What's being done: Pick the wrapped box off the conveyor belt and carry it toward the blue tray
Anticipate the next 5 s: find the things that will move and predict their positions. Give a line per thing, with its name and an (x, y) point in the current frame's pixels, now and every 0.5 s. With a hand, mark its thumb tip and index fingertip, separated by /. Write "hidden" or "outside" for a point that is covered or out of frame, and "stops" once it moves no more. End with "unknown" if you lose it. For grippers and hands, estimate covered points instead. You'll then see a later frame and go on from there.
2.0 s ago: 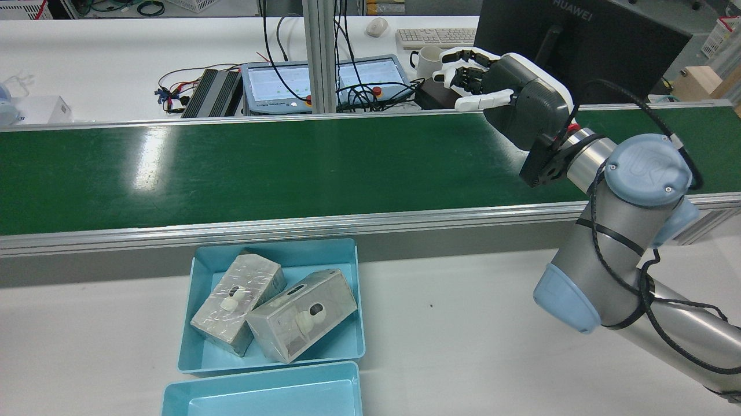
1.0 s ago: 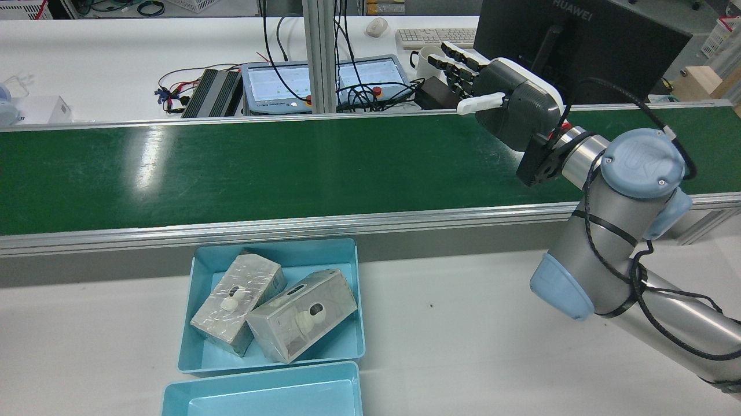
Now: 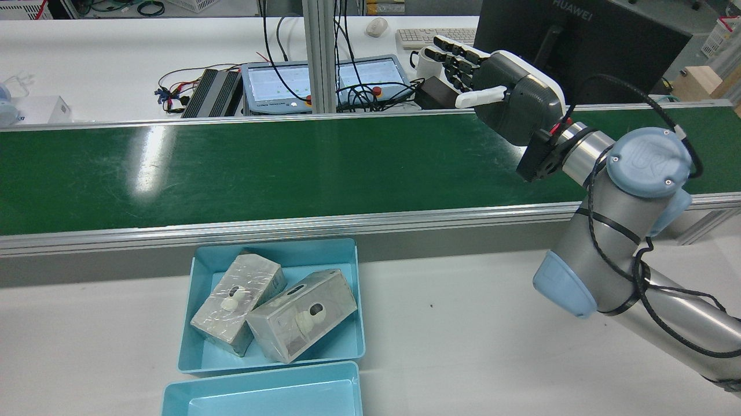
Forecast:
white wrapped box with barcode: hidden hidden hidden (0, 157) (0, 156) (13, 155) (30, 153) (56, 152) (73, 150) (97, 149) (123, 148)
five-fingered robot hand: (456, 102)/(434, 38) (456, 102)/(433, 39) (455, 102)/(432, 39) (454, 102)/(430, 40) (449, 105)/(428, 46) (431, 115)/(414, 54) (422, 123)/(403, 65) (428, 116)/(403, 58) (430, 113)/(404, 54) (428, 116)/(402, 57) (425, 120)/(399, 63)

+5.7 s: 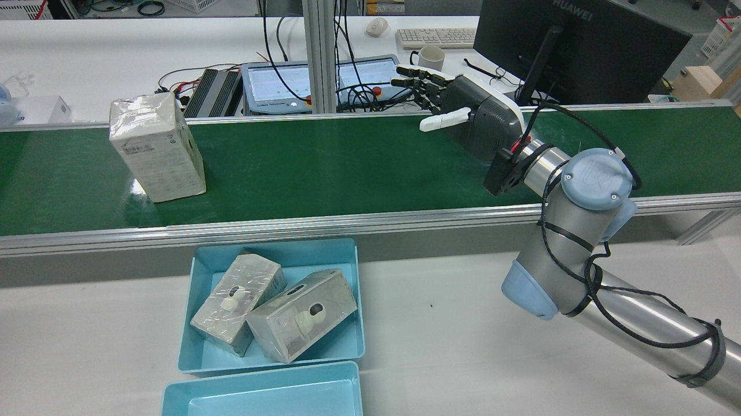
white wrapped box with barcode: (157, 147) (171, 147) (205, 145) (225, 143) (251, 142) (267, 142) (283, 142) (302, 141) (332, 140) (361, 138) (378, 137)
five-fingered robot hand: (420, 126)/(396, 69) (420, 128)/(396, 72) (419, 130)/(395, 74) (413, 134)/(394, 76) (411, 138)/(392, 78) (410, 141)/(390, 81) (409, 142)/(389, 81) (407, 144)/(386, 84) (403, 150)/(379, 90) (400, 156)/(374, 96) (396, 160)/(378, 100)

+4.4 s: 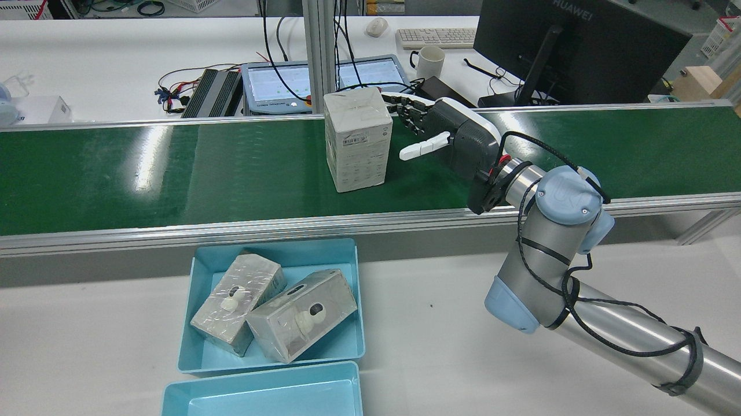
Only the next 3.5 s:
white wrapped box with barcode: (358, 139) (376, 138) (392, 136) (391, 133) (377, 130) (310, 202) (268, 233) (235, 284)
five-fingered robot hand: (401, 156)/(373, 96) (397, 158)/(377, 99) (387, 167)/(382, 105) (388, 155)/(383, 98) (376, 145)/(371, 92) (312, 217)/(307, 158) (271, 249)/(267, 184) (282, 269)/(264, 173)

